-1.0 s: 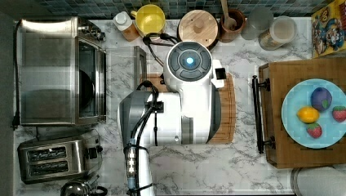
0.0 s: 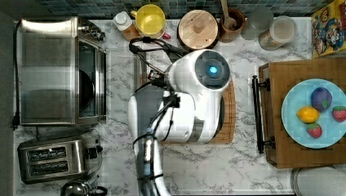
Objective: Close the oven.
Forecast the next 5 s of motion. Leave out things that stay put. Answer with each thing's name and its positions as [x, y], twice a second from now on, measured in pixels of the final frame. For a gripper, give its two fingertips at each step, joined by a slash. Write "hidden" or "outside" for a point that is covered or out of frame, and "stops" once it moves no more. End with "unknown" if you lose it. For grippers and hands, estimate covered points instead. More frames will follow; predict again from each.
gripper: [167, 85]/[163, 83] [166, 82]/[162, 81] [169, 86]/[165, 85] [159, 87]/[156, 86] [158, 93]/[154, 93] [155, 93]/[152, 92] [153, 92]/[150, 91] [149, 90]/[146, 89] [146, 90]/[143, 89] [146, 90]/[143, 89] [142, 88]/[139, 88]

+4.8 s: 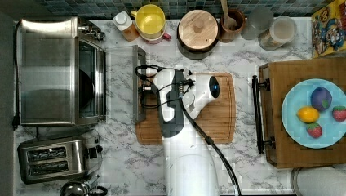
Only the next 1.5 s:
glass toaster oven door: [123, 84] [117, 83] [109, 83] [100, 82]
gripper: [145, 89]/[141, 89] [136, 87]/[131, 87] [124, 83]/[120, 84] [104, 81]/[100, 82]

